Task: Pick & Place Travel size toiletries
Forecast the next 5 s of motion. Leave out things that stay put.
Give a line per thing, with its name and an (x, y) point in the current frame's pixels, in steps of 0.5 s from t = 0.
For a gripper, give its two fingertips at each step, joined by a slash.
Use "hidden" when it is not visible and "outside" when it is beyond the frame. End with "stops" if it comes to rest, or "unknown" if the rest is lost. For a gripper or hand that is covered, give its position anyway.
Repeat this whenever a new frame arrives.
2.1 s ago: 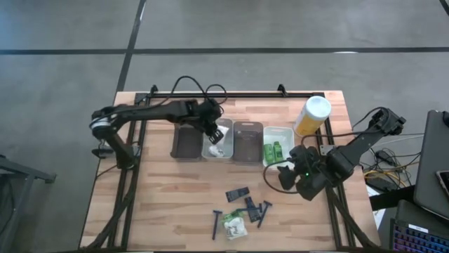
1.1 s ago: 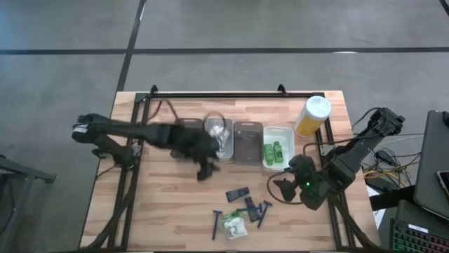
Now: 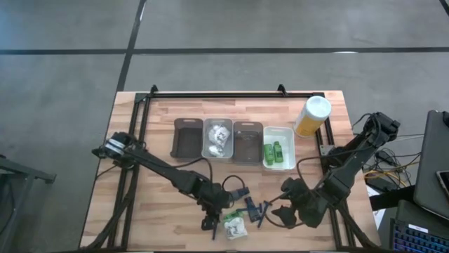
robot's left gripper: (221, 212)/(220, 222) (222, 217)/(221, 226) (223, 218)/(222, 227) (215, 199)/(215, 208) (202, 180)/(199, 190) (194, 170)/(191, 180) stops
robot's right gripper: (272, 212)/(279, 199) (272, 212)/(279, 198) (273, 214)/(281, 200) (274, 217)/(285, 209) (262, 217)/(278, 217) (261, 223)/(278, 225) (258, 222)/(275, 223) (256, 223)/(273, 225) (257, 219)/(273, 221) (258, 220)/(275, 222) (262, 217)/(274, 218)

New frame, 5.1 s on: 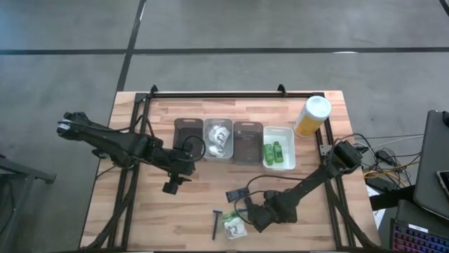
blue razor: hidden hidden hidden (255, 166) (248, 146) stops
blue razor: (251, 210) (251, 210) (252, 210) (252, 210) (252, 210) (252, 210) (252, 210) hidden hidden hidden (260, 214)
robot's left gripper: (195, 169)/(192, 179) (195, 168)/(192, 179) (192, 166)/(189, 176) (180, 158)/(181, 168) (167, 153)/(169, 162) (166, 154)/(168, 163) (171, 155)/(172, 165) stops
robot's right gripper: (263, 217)/(273, 218) (266, 219)/(268, 219) (272, 213)/(273, 213) (251, 163)/(252, 163) (246, 148)/(248, 148) (238, 155)/(246, 153) (248, 205)/(252, 197) (250, 215)/(252, 207) (246, 218)/(247, 209) (248, 214)/(249, 211) (251, 218)/(251, 216)

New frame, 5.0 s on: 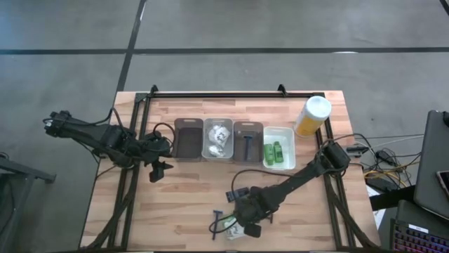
blue razor: (260, 216) (256, 182) (252, 147) (250, 142) (249, 145) (248, 148) stops
dark navy tube: hidden hidden (256, 207) (256, 207) (256, 207) (256, 207) (256, 207) (256, 207) (256, 207) (256, 207) (248, 197)
robot's left gripper: (172, 157)/(173, 166) (172, 156)/(174, 165) (178, 154)/(180, 164) (178, 154)/(180, 164) (179, 155)/(180, 164) (179, 156)/(180, 165) (176, 169)/(178, 177) (178, 175)/(179, 183) (178, 175)/(179, 183) (187, 176)/(187, 183) (205, 174)/(201, 186)
robot's right gripper: (250, 217)/(250, 215) (244, 194)/(245, 194) (248, 130)/(250, 130) (244, 136)/(246, 136) (241, 138)/(248, 136) (224, 188)/(233, 187) (241, 201)/(250, 199) (249, 203)/(259, 196) (251, 209)/(261, 201) (253, 209)/(256, 206) (245, 200)/(246, 198)

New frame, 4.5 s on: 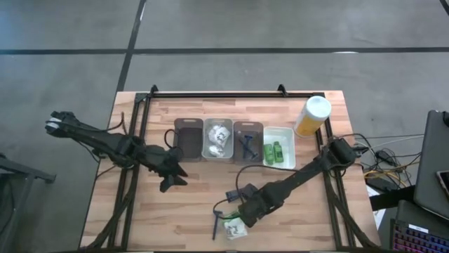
dark navy tube: (256, 207) (248, 197) (246, 194) (245, 194) (245, 193) (244, 193) (241, 192) (236, 202) stops
robot's left gripper: (187, 176)/(187, 183) (205, 174)/(201, 186) (226, 175)/(220, 185) (241, 182)/(235, 191) (244, 186)/(237, 194) (245, 190)/(240, 195) (240, 186)/(238, 189) (234, 177)/(233, 179) (209, 185)/(206, 190) (203, 182)/(201, 189) (202, 182)/(200, 189)
robot's right gripper: (253, 209)/(256, 206) (245, 200)/(246, 198) (245, 196)/(245, 194) (248, 199)/(248, 197) (248, 199)/(248, 197) (247, 198)/(247, 196) (247, 198)/(247, 194) (252, 190)/(252, 187) (253, 202)/(253, 191) (248, 205)/(245, 195) (244, 203)/(243, 200)

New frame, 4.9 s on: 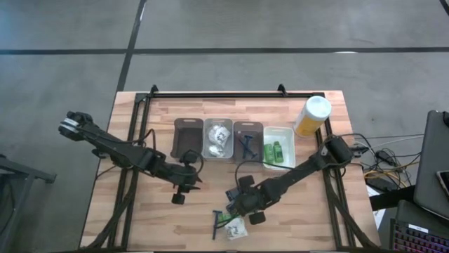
dark navy tube: (236, 202) (236, 202) (232, 193) (229, 189) (227, 185) (226, 185) (225, 185) hidden hidden hidden (193, 142)
robot's left gripper: (202, 182)/(200, 188) (200, 184)/(199, 190) (205, 187)/(203, 193) (217, 182)/(213, 192) (221, 179)/(217, 194) (223, 179)/(220, 191) (223, 182)/(221, 189) (218, 179)/(216, 186) (184, 139)/(186, 145) (184, 127)/(188, 132) (187, 132)/(194, 139)
robot's right gripper: (244, 204)/(243, 199) (243, 200)/(243, 200) (241, 195)/(241, 194) (236, 188)/(236, 188) (235, 186)/(235, 186) (234, 187)/(234, 187) (234, 187)/(234, 187) (233, 188)/(234, 182) (244, 165)/(251, 155) (244, 163)/(251, 154) (247, 164)/(254, 154)

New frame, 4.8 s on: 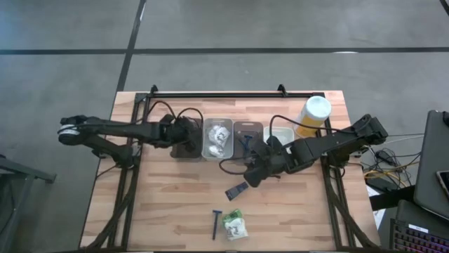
dark navy tube: (236, 191) (236, 191) (236, 191) (236, 191) (236, 191) (235, 190) (228, 188) (220, 186) stops
robot's left gripper: (186, 126)/(192, 132) (198, 154)/(200, 163) (197, 172)/(198, 182) (195, 175)/(197, 185) (194, 176)/(196, 186) (191, 181)/(193, 191) (198, 183)/(194, 195) (212, 177)/(208, 187) (213, 177)/(212, 183) (213, 183)/(212, 185) (206, 176)/(206, 176)
robot's right gripper: (245, 164)/(251, 155) (250, 176)/(256, 163) (252, 190)/(249, 179) (248, 193)/(244, 181) (244, 191)/(241, 182) (246, 190)/(245, 185) (237, 192)/(237, 187) (228, 189)/(229, 184) (227, 191)/(227, 186) (226, 188)/(226, 183) (229, 189)/(231, 178)

